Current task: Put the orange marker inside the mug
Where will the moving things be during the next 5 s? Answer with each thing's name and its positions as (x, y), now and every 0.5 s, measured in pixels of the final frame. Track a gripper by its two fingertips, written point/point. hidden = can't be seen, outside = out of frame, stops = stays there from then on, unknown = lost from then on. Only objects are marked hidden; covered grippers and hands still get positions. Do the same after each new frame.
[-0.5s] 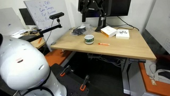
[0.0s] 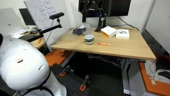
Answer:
orange marker: (104, 44) (104, 44) (104, 44) (104, 44) (104, 44) (104, 44) (104, 44) (103, 40) (93, 35) (85, 32) (82, 33)
gripper: (100, 26)/(85, 22) (98, 29)/(90, 25) (99, 35)/(96, 30) (100, 41)/(98, 36) (104, 43)/(103, 40) (106, 45)/(106, 42) (107, 44)/(107, 44) (107, 40)/(106, 39) (96, 36)/(96, 36) (86, 35)/(87, 34) (84, 36)/(85, 35)

